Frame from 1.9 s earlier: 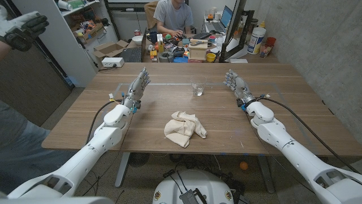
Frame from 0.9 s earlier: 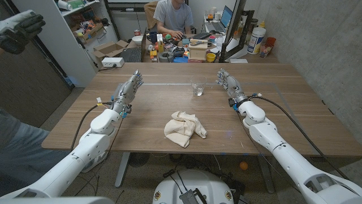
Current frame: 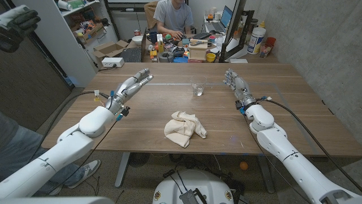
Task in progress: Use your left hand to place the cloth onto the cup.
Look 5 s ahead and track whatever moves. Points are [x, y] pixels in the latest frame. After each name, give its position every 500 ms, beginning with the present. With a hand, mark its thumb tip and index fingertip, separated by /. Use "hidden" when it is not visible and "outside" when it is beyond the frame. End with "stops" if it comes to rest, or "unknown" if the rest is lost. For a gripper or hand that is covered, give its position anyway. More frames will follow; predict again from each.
left robot hand: [153, 76]/[149, 70] [165, 86]/[160, 72] [176, 94]/[172, 75] [184, 104]/[184, 82] [186, 115]/[189, 93] [186, 124]/[190, 103] [185, 131]/[191, 111] [185, 134]/[191, 115] [185, 135]/[191, 117] [184, 135]/[190, 118] [181, 134]/[188, 120]
gloved human hand: [0, 5]/[37, 13] [0, 3]/[36, 10] [0, 2]/[36, 8] [0, 2]/[37, 7] [0, 2]/[38, 8] [0, 4]/[39, 9] [0, 5]/[42, 12] [1, 7]/[46, 17] [2, 9]/[49, 20] stops

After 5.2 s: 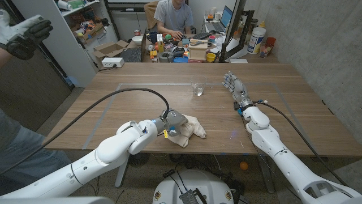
cream cloth: [184, 129] [185, 133] [186, 130] [186, 120] [183, 108] [178, 96] [175, 85] [178, 79] [182, 77] [186, 75] [190, 74]
left robot hand: [180, 134]/[187, 122] [181, 131]/[188, 123] [182, 126]/[188, 120] [180, 117]/[186, 110] [177, 105]/[183, 98] [172, 92]/[178, 85] [170, 82]/[176, 74] [174, 76]/[180, 68] [179, 72]/[185, 65] [183, 71]/[189, 63] [187, 69]/[192, 62]
right robot hand: [232, 79]/[228, 71] [233, 80]/[230, 72] [234, 80]/[230, 73] [235, 79]/[231, 71] [235, 77]/[231, 69] [234, 78]/[230, 70] [235, 78]/[231, 70] [236, 78]/[232, 70] [238, 79]/[234, 71] [239, 81]/[236, 73] [240, 84]/[237, 76]
gloved human hand: [4, 10]/[50, 22] [4, 10]/[50, 22] [2, 9]/[49, 20] [0, 7]/[45, 17] [0, 7]/[45, 17] [0, 8]/[45, 18] [1, 8]/[47, 18] [2, 8]/[49, 19] [6, 11]/[52, 21] [9, 13]/[55, 25] [11, 16]/[58, 28]

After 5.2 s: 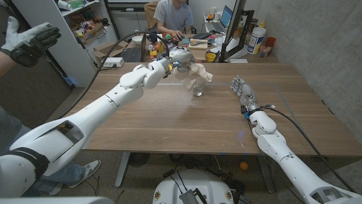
cream cloth: [191, 73] [194, 74] [198, 75] [201, 77] [202, 79] stops
left robot hand: [188, 69]/[194, 61] [191, 69]/[197, 62] [195, 70]/[201, 63] [198, 73]/[204, 66] [199, 76]/[205, 69] [200, 81]/[205, 73] [202, 82]/[205, 71] [202, 81]/[204, 69] [201, 82]/[205, 70] [201, 78]/[204, 67] [191, 70]/[193, 59]
gloved human hand: [12, 17]/[59, 29] [10, 14]/[58, 26] [10, 12]/[58, 24] [12, 13]/[60, 25] [13, 12]/[60, 24] [12, 13]/[59, 24] [10, 13]/[56, 24] [9, 13]/[56, 24] [9, 13]/[55, 24] [4, 9]/[51, 20] [2, 7]/[42, 14]

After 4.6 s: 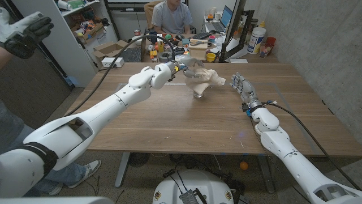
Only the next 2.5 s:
left robot hand: [201, 76]/[204, 66] [188, 68]/[190, 57] [176, 59]/[176, 49] [164, 61]/[161, 42] [156, 63]/[153, 46] [153, 62]/[152, 46]
right robot hand: [241, 81]/[237, 73] [238, 78]/[233, 70] [234, 76]/[230, 67] [230, 73]/[226, 65] [225, 71]/[221, 62] [222, 69]/[218, 61]
gloved human hand: [2, 9]/[50, 19] [1, 6]/[40, 13] [1, 4]/[29, 7] [0, 2]/[20, 1] [0, 3]/[21, 1] [0, 5]/[23, 1]

